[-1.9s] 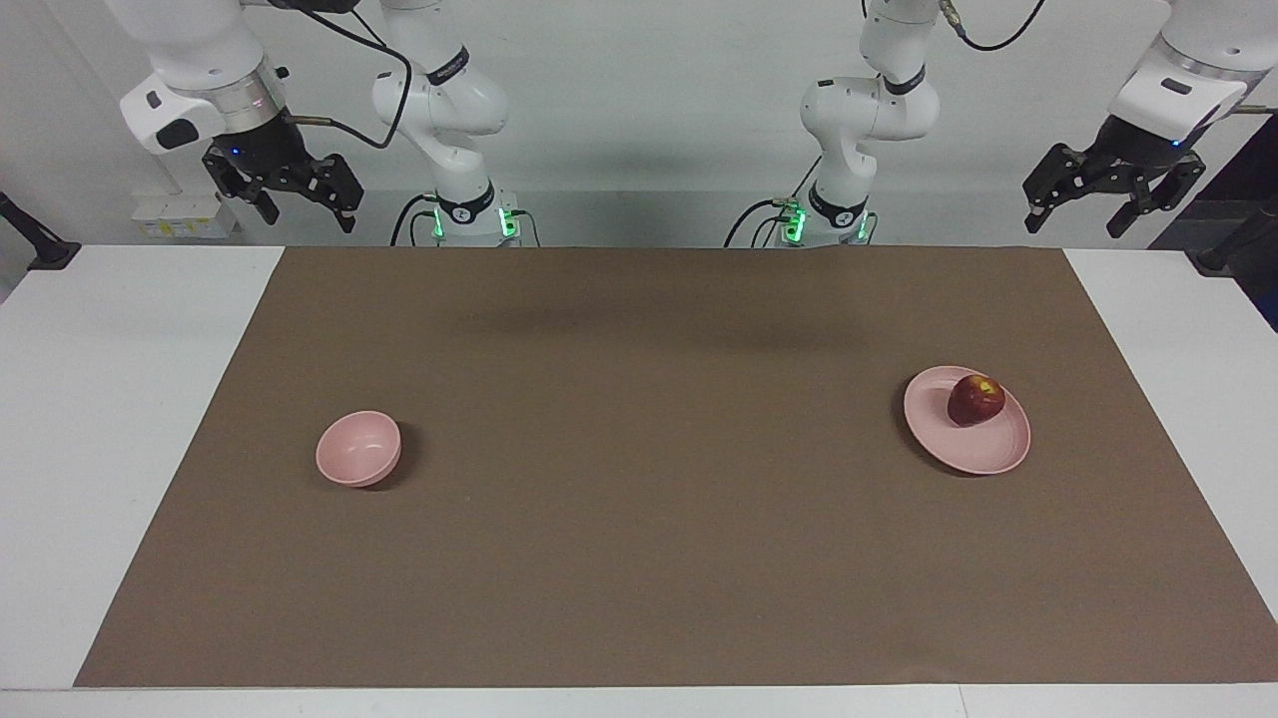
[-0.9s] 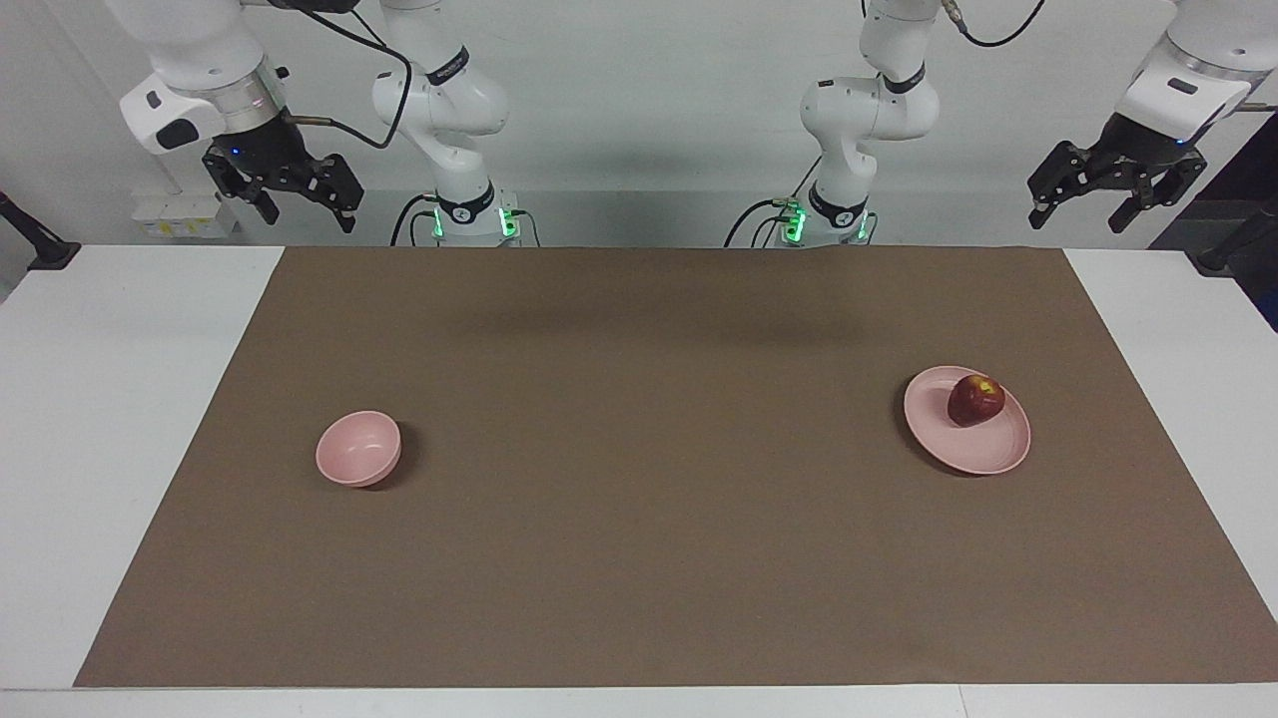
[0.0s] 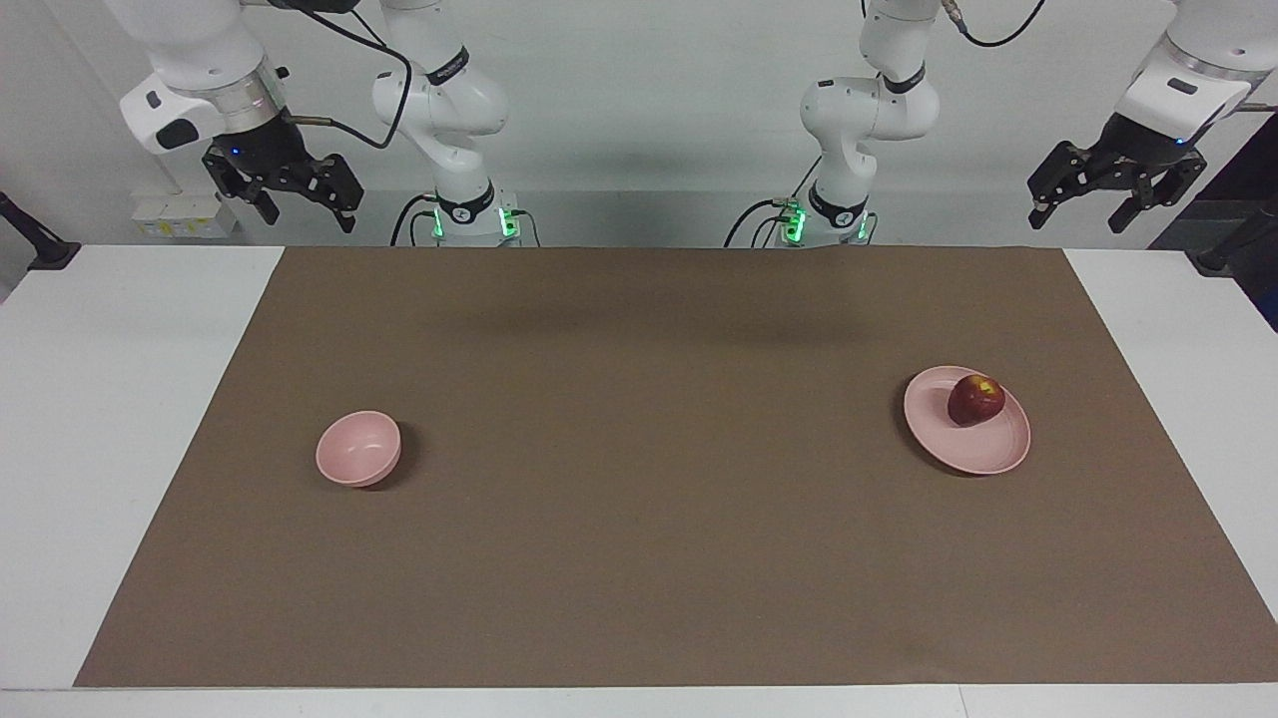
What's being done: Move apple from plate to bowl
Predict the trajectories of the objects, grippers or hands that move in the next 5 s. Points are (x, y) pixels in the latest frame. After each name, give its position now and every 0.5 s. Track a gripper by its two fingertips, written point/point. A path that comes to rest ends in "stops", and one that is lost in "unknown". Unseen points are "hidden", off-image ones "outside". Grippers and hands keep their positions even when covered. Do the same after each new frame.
robot's left gripper: (1038, 224)/(1113, 227) (1038, 224)/(1112, 227) (1038, 224)/(1112, 227) (1038, 224)/(1112, 227) (1041, 242)/(1116, 244) (1026, 305)/(1095, 308) (1009, 349)/(1072, 351) (995, 371)/(1052, 375) (980, 395)/(1035, 397) (959, 400)/(1008, 402) (962, 402)/(1004, 405)

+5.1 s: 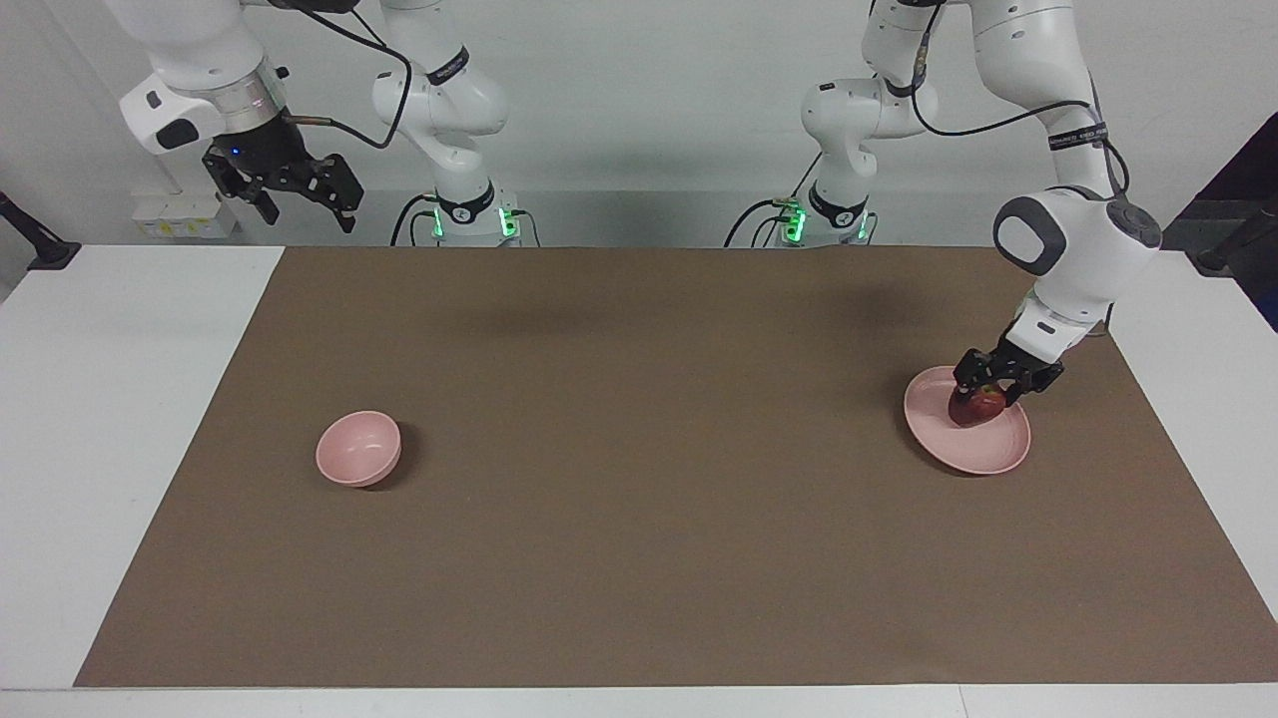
dark red apple: (977, 401) (993, 394) (979, 372) (938, 371) (834, 358) (792, 344) (754, 329) (721, 310) (701, 306) (698, 325) (680, 321)
robot's left gripper: (964, 403)/(1007, 405) (978, 393)/(1022, 397) (963, 364)/(1009, 373) (904, 363)/(949, 375) (822, 350)/(864, 365) (787, 336)/(822, 355) (742, 316)/(775, 338) (697, 287)/(729, 312) (690, 295)/(721, 319) (696, 317)/(728, 341) (664, 309)/(698, 332)
robot's right gripper: (275, 217)/(347, 225) (275, 217)/(347, 225) (275, 217)/(347, 225) (275, 217)/(347, 225) (233, 211)/(301, 224) (273, 226)/(339, 237) (422, 278)/(466, 301) (559, 319)/(581, 360) (628, 324)/(639, 371) (651, 303)/(662, 349) (674, 303)/(682, 349)

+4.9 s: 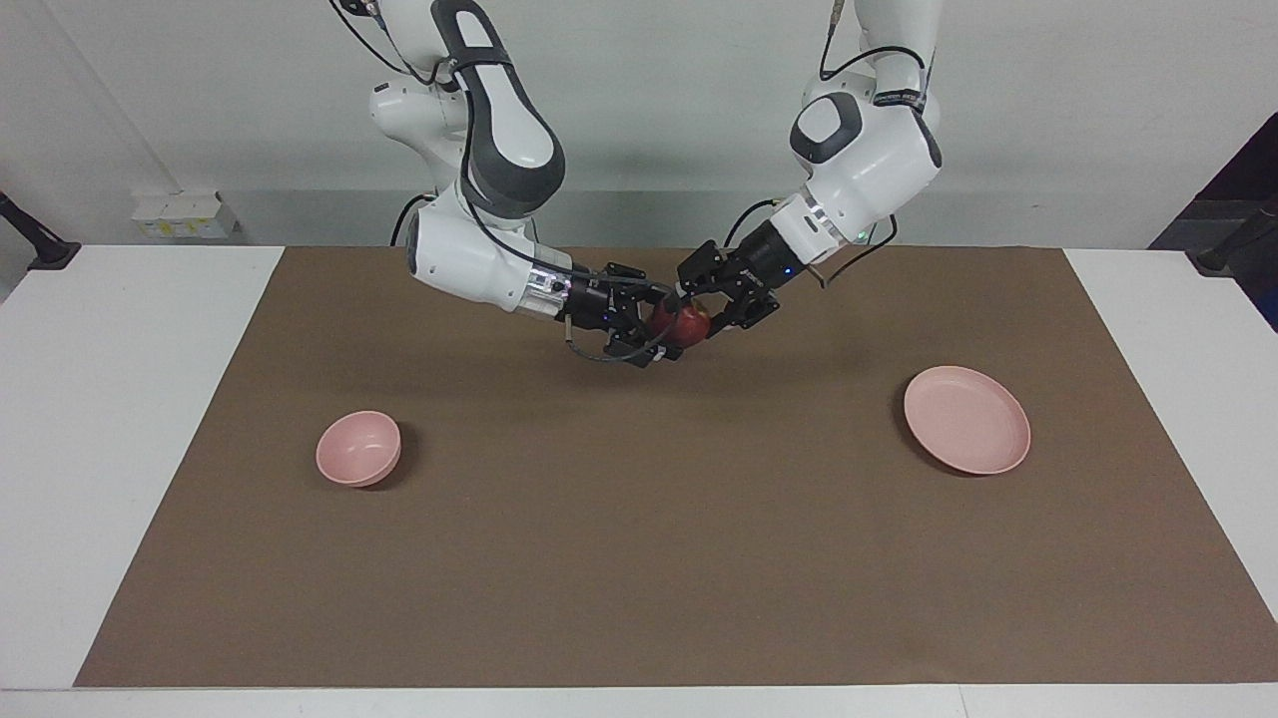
dark red apple: (681, 321) (677, 321) (677, 321) (647, 330) (575, 358) (552, 367) (465, 385) (368, 407) (305, 422) (304, 437) (322, 452)
robot's left gripper: (668, 310)/(701, 334) (663, 310)/(697, 333) (662, 303)/(702, 331) (712, 323)/(759, 347) (819, 355)/(877, 368) (916, 309)/(988, 318) (960, 233)/(1037, 243) (1006, 226)/(1081, 233) (1009, 241)/(1084, 249) stops
robot's right gripper: (671, 304)/(678, 351) (681, 307)/(688, 344) (678, 310)/(684, 348) (640, 326)/(646, 362) (575, 351)/(589, 382) (480, 380)/(507, 404) (374, 394)/(414, 411) (296, 411)/(345, 422) (283, 426)/(334, 435) (280, 448)/(330, 456) (319, 451)/(366, 459)

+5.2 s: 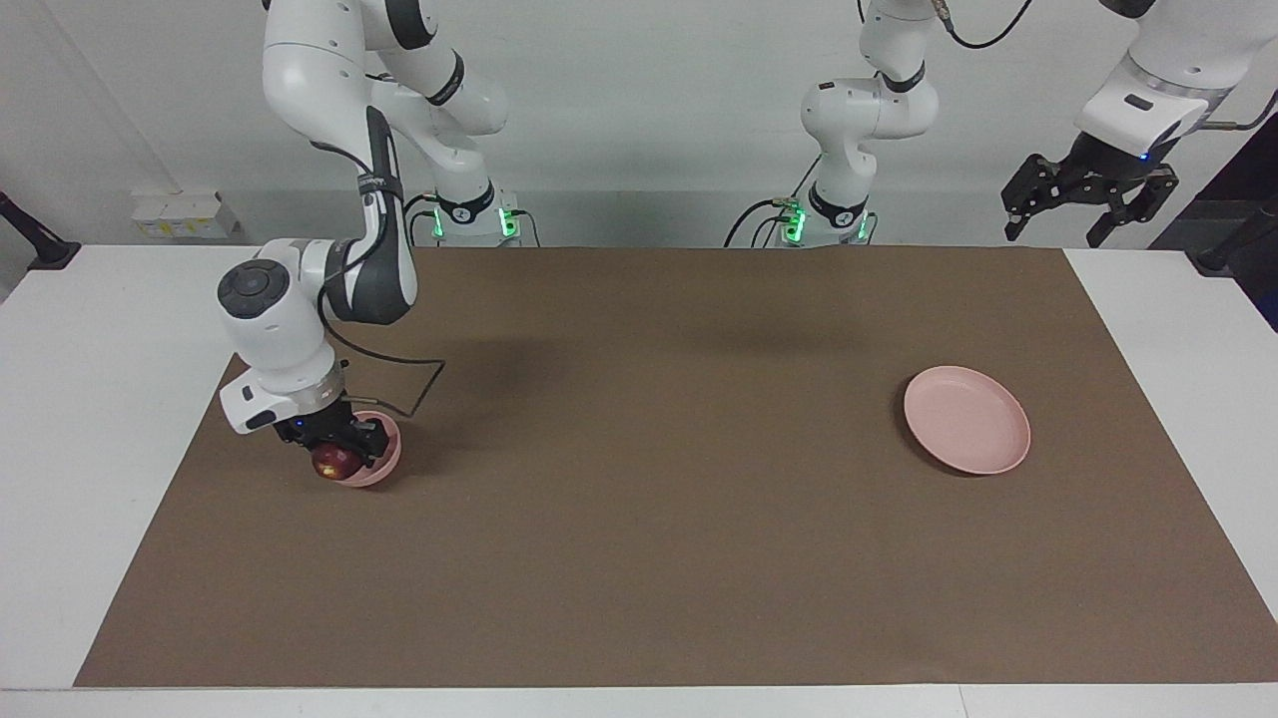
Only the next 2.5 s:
robot's right gripper: (328, 464)/(373, 471) (316, 447)/(375, 457) (300, 390)/(363, 399) (317, 304)/(384, 311) (302, 260)/(371, 267) (303, 264)/(373, 271)

